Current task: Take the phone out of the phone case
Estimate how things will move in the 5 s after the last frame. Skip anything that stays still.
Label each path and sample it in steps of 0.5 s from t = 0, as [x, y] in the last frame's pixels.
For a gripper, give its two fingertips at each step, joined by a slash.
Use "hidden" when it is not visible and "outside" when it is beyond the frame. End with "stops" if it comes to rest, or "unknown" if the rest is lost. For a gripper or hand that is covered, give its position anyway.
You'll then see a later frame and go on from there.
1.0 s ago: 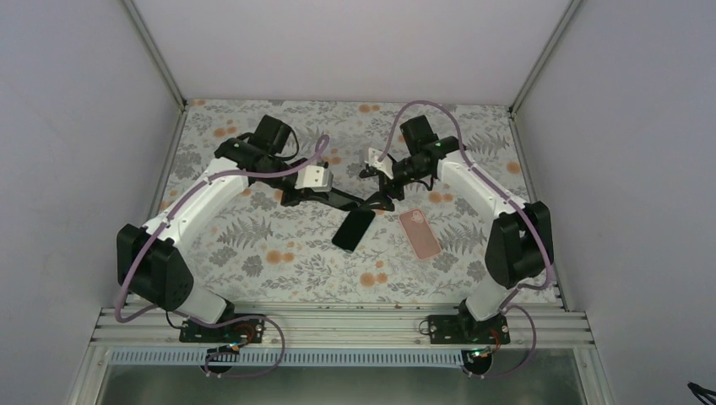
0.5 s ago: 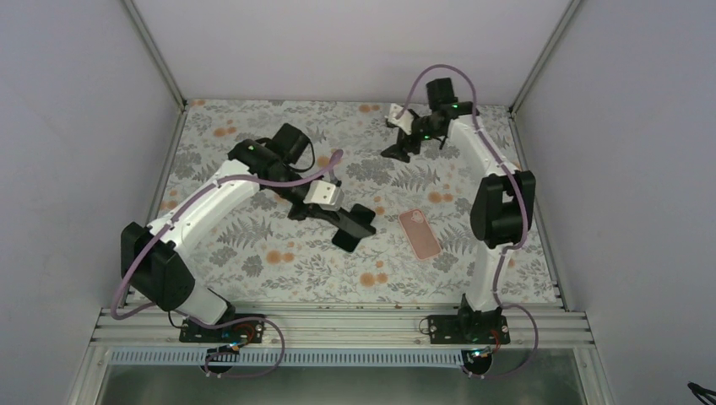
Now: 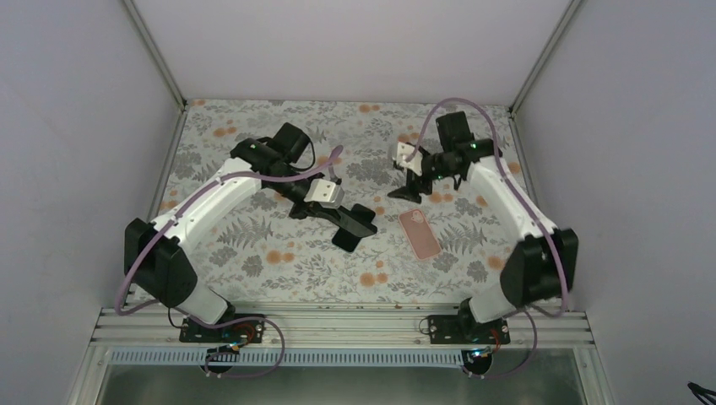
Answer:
black phone: [354, 222] [355, 219] [352, 213] [352, 213] [350, 208] [348, 206] [343, 213] [344, 203] [357, 171] [376, 100] [374, 92]
black phone case: [354, 222] [355, 219] [352, 213] [352, 213] [350, 208] [348, 206] [343, 213] [344, 203] [357, 171] [376, 100] [374, 92]
robot's left gripper: [340, 215]/[338, 219] [342, 213]/[341, 217] [340, 208]/[339, 212] [340, 208]/[339, 212] [338, 205]/[337, 209] [337, 202]/[336, 206] [336, 209]/[335, 213] [338, 199]/[337, 205] [326, 119]/[331, 162] [363, 111]/[378, 148] [362, 94]/[386, 123]
robot's right gripper: [389, 195]/[391, 163] [380, 224]/[380, 194] [380, 229]/[380, 199] [378, 226]/[378, 196] [376, 216]/[379, 188] [370, 210]/[374, 183] [354, 220]/[355, 195] [351, 210]/[351, 208] [370, 180]/[371, 179] [383, 110]/[385, 110] [379, 106]/[381, 106]

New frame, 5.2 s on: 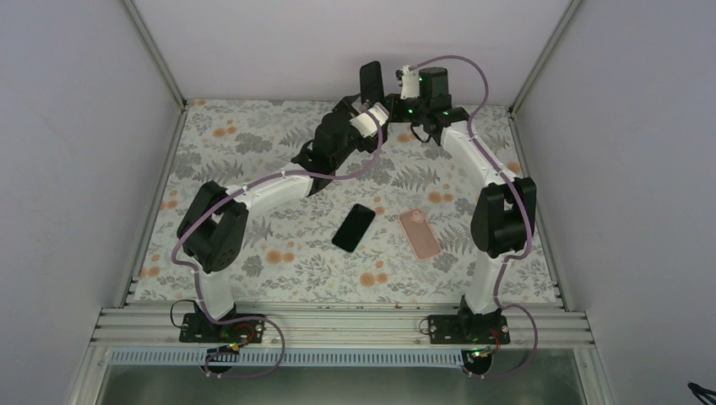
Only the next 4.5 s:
black phone: [373, 91] [369, 89] [365, 85] [366, 80] [338, 75] [313, 74] hidden hidden [292, 186] [292, 186]
black phone case: [373, 91] [369, 89] [365, 85] [367, 80] [377, 87] [393, 112] [421, 157] [444, 197] stops
robot's left gripper: [360, 95]/[386, 123] [352, 93]/[378, 116] [350, 94]/[368, 108] [351, 97]/[355, 99] [352, 97]/[355, 99] [274, 89]/[276, 91] [264, 177]/[265, 179] [281, 190]/[286, 204] [294, 179]/[302, 211] [233, 104]/[265, 131]
robot's right gripper: [377, 105]/[379, 105] [374, 104]/[376, 104] [366, 100]/[368, 100] [361, 98]/[363, 98] [367, 99]/[369, 99] [418, 118]/[420, 117] [458, 176]/[460, 176] [453, 203]/[463, 202] [461, 178]/[490, 170] [465, 152]/[500, 145]

